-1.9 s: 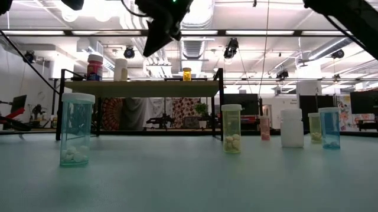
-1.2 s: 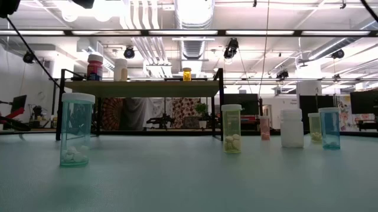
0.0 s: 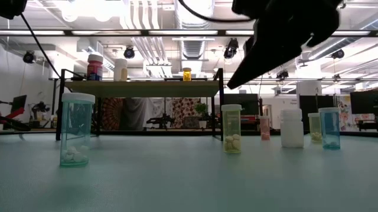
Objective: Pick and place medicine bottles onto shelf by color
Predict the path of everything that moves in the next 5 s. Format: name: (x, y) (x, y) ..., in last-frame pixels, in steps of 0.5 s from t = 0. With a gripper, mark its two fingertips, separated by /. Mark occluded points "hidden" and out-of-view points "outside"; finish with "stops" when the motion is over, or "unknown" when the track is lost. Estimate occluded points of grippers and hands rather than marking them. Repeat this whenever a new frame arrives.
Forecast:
yellow-green translucent pill bottle: (232, 128) (232, 128) (232, 128) (230, 126) (229, 124) (225, 107) (221, 89) (218, 59) (215, 20) (207, 13) (198, 6)
robot's right gripper: (232, 85)/(229, 88) (234, 103)/(232, 106) (234, 118)/(231, 119) (227, 116)/(226, 117) (225, 117)/(225, 118) (224, 116)/(224, 117) (218, 96)/(219, 98) (214, 42)/(214, 46) (211, 11)/(211, 16) outside outside

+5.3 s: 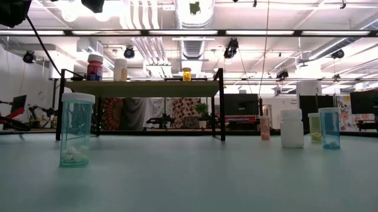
yellow-green translucent pill bottle: (193, 2) (184, 35) (177, 61) (179, 65) (180, 68) (181, 69) (183, 70) (184, 71) stops
robot's right gripper: outside (178, 38)/(180, 39) (174, 60)/(177, 61) (174, 60)/(178, 61) (176, 63)/(179, 64) (177, 66)/(180, 67) (178, 67)/(181, 67) (180, 68)/(185, 69) (178, 67)/(185, 68) (181, 60)/(188, 61) (185, 41)/(188, 42)

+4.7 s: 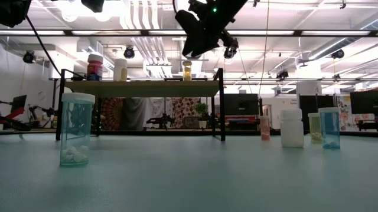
teal translucent pill bottle: (76, 130) (76, 130) (76, 130) (76, 130) (76, 130) (76, 130) (76, 130) (108, 65) (149, 38) (163, 57) (162, 71)
robot's left gripper: outside outside outside outside (114, 44)/(101, 27) (98, 88)/(70, 75) (91, 112)/(66, 108) (104, 68)/(96, 61) (160, 21)/(158, 16) (156, 64)/(157, 63) (159, 68)/(161, 67)
robot's right gripper: (184, 53)/(191, 55) (185, 45)/(185, 45) (198, 7)/(198, 7) (269, 7)/(269, 7) (277, 4)/(277, 4) (282, 25)/(282, 25) (281, 22)/(281, 22) stops

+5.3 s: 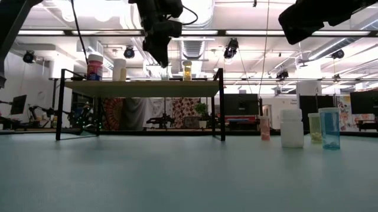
robot's left gripper: (163, 67)/(164, 65) (161, 72)/(162, 71) (160, 73)/(162, 71) (160, 55)/(162, 52) (160, 67)/(160, 67) (157, 78)/(157, 78) (159, 74)/(159, 74) outside outside outside outside
robot's right gripper: (281, 21)/(280, 21) (280, 21)/(280, 21) (280, 19)/(280, 19) (280, 19)/(280, 19) (279, 18)/(279, 18) (279, 19)/(279, 19) (279, 19)/(279, 19) (274, 31)/(274, 31) (286, 68)/(282, 76) (303, 101)/(296, 103) (291, 116)/(287, 114)

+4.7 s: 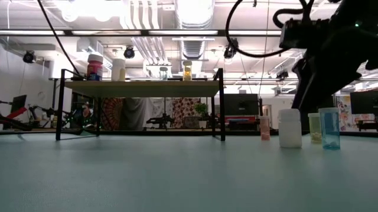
white medicine bottle: (290, 128) (285, 128) (285, 128) (248, 67) (197, 38) (152, 42) (157, 59) (156, 69) stops
robot's right gripper: (301, 113)/(295, 113) (287, 117)/(284, 116) (283, 129)/(281, 126) (270, 81)/(267, 83) (195, 35)/(195, 39) (151, 39)/(153, 43) (155, 55)/(158, 58) (153, 66)/(157, 68) (155, 68)/(161, 70) (157, 51)/(162, 54) (152, 53)/(152, 53)

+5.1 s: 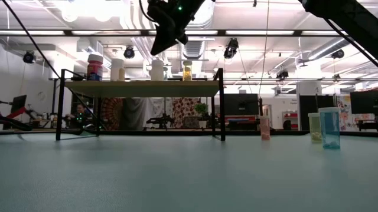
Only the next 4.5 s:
blue translucent pill bottle: (330, 128) (330, 128) (330, 128) (330, 128) (330, 128) (330, 128) (330, 128) (330, 128) (326, 122) (320, 112)
robot's right gripper: (153, 53)/(153, 53) (154, 60)/(154, 60) (156, 58)/(156, 58) (171, 32)/(171, 32) outside (298, 55)/(298, 56) (361, 81)/(346, 88) (347, 122)/(336, 123) (325, 121)/(321, 122) (285, 85)/(283, 89)

